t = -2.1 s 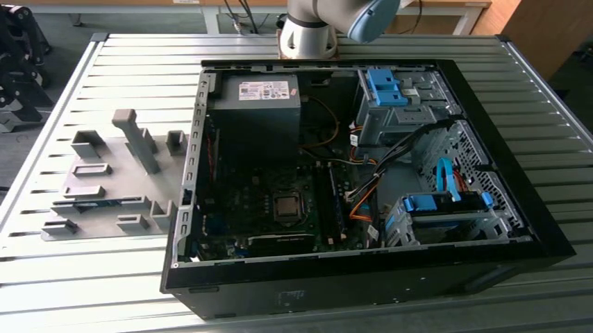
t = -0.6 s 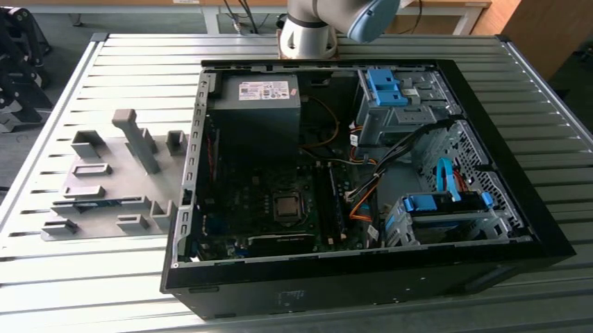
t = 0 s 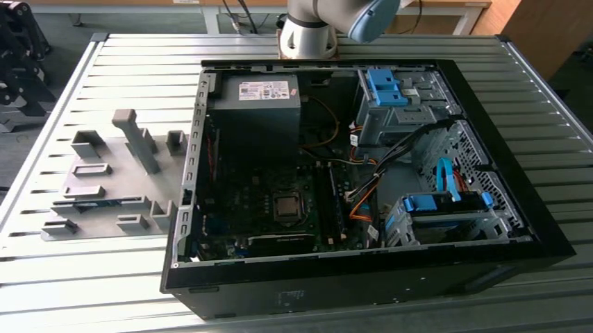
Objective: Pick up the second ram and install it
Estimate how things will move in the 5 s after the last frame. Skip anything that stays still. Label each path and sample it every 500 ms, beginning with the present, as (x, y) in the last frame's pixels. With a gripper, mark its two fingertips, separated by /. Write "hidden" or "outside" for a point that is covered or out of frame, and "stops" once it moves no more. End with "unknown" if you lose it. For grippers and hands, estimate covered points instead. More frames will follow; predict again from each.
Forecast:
gripper: (49, 105)/(41, 119) (49, 107)/(41, 120) (47, 111)/(38, 124) (49, 112)/(40, 126) (52, 117)/(44, 130) (53, 118)/(45, 131) (53, 118)/(45, 131) (53, 118)/(45, 131) (53, 118)/(45, 132) (53, 120)/(46, 134) (55, 126)/(48, 139)

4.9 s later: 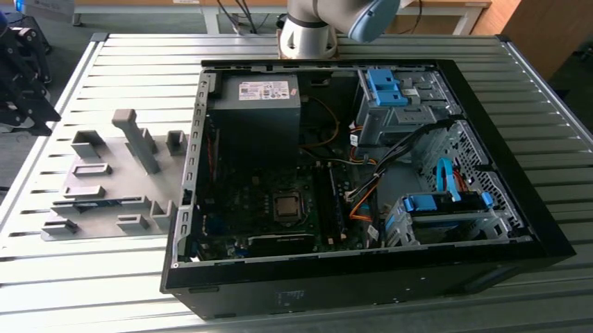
gripper: (55, 125)/(47, 138) (58, 129)/(51, 143) (61, 135)/(54, 148) (62, 139)/(54, 152) (62, 139)/(54, 153) (62, 139)/(54, 153) (64, 138)/(54, 156) (66, 140)/(56, 158) (68, 144)/(59, 161) stops

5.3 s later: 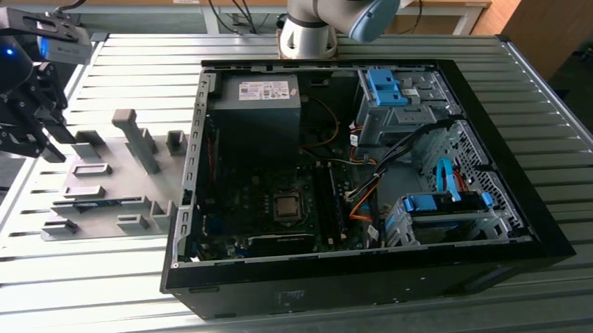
gripper: (70, 146)/(61, 164) (71, 147)/(62, 165) (72, 148)/(63, 166) (73, 149)/(64, 167) (74, 150)/(65, 168) (74, 151)/(66, 168) (75, 152)/(66, 169) (75, 152)/(67, 170) (77, 154)/(68, 171) (77, 155)/(69, 172) (79, 159)/(71, 176)

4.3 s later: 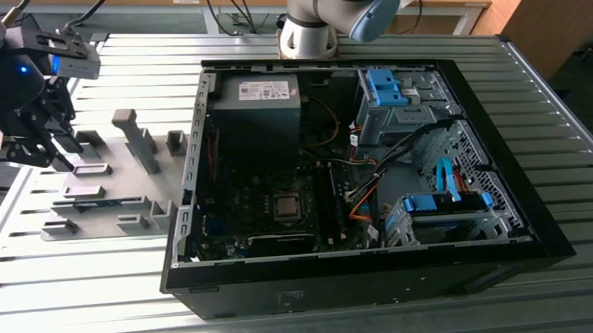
gripper: (77, 155)/(69, 172) (78, 156)/(70, 173) (81, 161)/(73, 179) (81, 162)/(73, 179) (81, 162)/(73, 179) (81, 162)/(74, 179) (82, 164)/(74, 181) stops

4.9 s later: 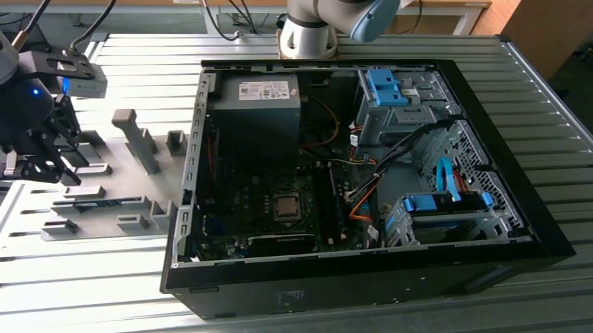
gripper: (83, 168)/(76, 186) (83, 169)/(76, 186) (82, 170)/(75, 187) (83, 173)/(76, 190) (84, 176)/(77, 193) (84, 178)/(78, 195) (87, 181)/(80, 197) (89, 184)/(83, 200) (89, 185)/(83, 202) (90, 186)/(84, 203) (93, 189)/(87, 206)

